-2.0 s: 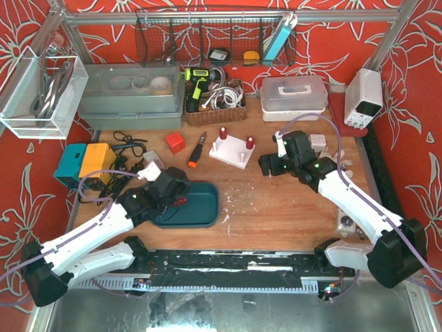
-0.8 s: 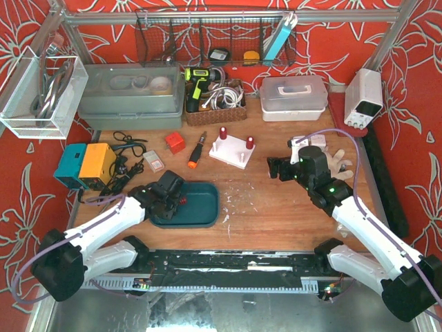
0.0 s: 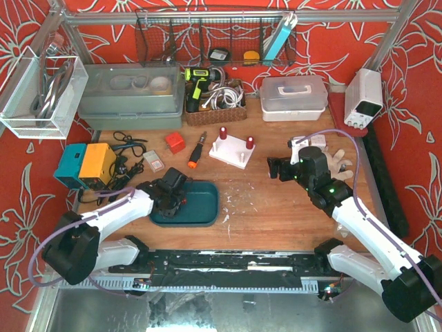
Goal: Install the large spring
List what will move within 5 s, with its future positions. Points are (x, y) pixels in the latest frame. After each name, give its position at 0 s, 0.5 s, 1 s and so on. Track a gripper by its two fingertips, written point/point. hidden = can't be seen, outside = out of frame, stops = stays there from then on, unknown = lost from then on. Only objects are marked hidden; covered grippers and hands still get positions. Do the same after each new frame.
red coil spring: (180, 201) (180, 202) (181, 203) (181, 201) (180, 192) (183, 187) (192, 175) (201, 160) stops
robot's left gripper: (174, 208)/(179, 197) (174, 207)/(178, 198) (173, 210)/(177, 199) (173, 204)/(176, 196) (169, 188)/(173, 181) (174, 185)/(179, 180) (184, 172)/(186, 168) (194, 157)/(194, 153) (195, 156)/(195, 152) (198, 156)/(198, 152) (197, 160)/(196, 151)
robot's right gripper: (269, 159)/(294, 155) (269, 159)/(294, 155) (269, 158)/(294, 155) (269, 158)/(295, 155) (269, 158)/(294, 155) (265, 160)/(289, 156) (231, 165)/(243, 168) (209, 158)/(213, 162) (205, 153)/(210, 156) (204, 157)/(207, 158) (205, 159)/(208, 160)

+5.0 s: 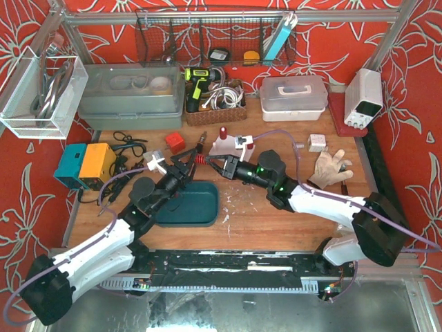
red coil spring: (202, 160) (234, 149) hidden hidden hidden (241, 158) stops
robot's left gripper: (197, 160)/(196, 151) (179, 160)/(197, 153) (175, 167)/(197, 165) (173, 165)/(195, 163) (171, 165)/(193, 163) (166, 170)/(188, 164) (165, 184)/(179, 169) (170, 192)/(173, 183) (167, 202)/(169, 194) stops
robot's right gripper: (205, 159)/(208, 160) (234, 150)/(241, 148) (244, 151)/(251, 148) (241, 152)/(248, 148) (239, 154)/(245, 150) (236, 152)/(250, 145) (247, 159)/(271, 150) (260, 167)/(285, 160) (259, 163)/(285, 157) stops

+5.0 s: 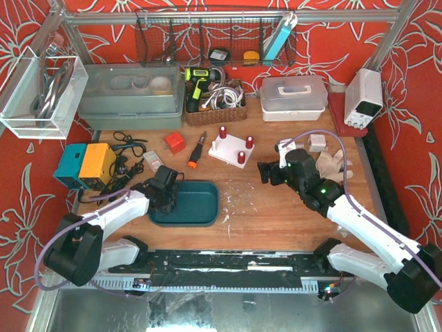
red coil spring: hidden hidden hidden (175, 176) (198, 174) (219, 183) (226, 184) (228, 183) (229, 182) hidden hidden
robot's left gripper: (169, 202)/(172, 192) (169, 201)/(171, 193) (168, 202)/(171, 195) (169, 182)/(173, 175) (198, 177)/(203, 176) (221, 181)/(226, 187) (224, 181)/(229, 188) (224, 182)/(229, 189) (209, 167)/(230, 186) (177, 164)/(202, 169) (172, 170)/(196, 175)
robot's right gripper: (259, 163)/(284, 157) (259, 163)/(284, 157) (259, 163)/(285, 156) (260, 162)/(286, 156) (244, 161)/(266, 153) (223, 179)/(237, 168) (221, 187)/(232, 178) (222, 185)/(227, 181) (227, 172)/(233, 168) (218, 148)/(226, 144) (211, 138)/(218, 134)

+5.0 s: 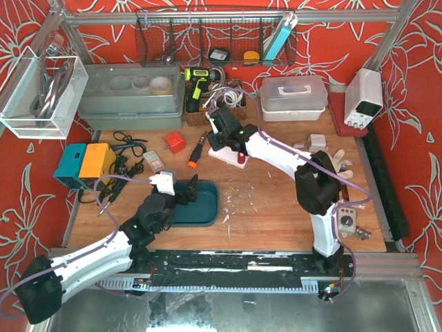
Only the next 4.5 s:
robot's left gripper: (172, 170)/(196, 175) (172, 170)/(197, 176) (172, 169)/(197, 176) (172, 169)/(198, 176) (172, 163)/(198, 173) (142, 158)/(168, 159) (146, 161)/(172, 164) stops
robot's right gripper: (211, 138)/(218, 134) (210, 139)/(216, 135) (209, 144)/(217, 140) (214, 143)/(231, 136) (268, 147)/(296, 140) (304, 150)/(332, 149) (303, 160)/(330, 159) stops

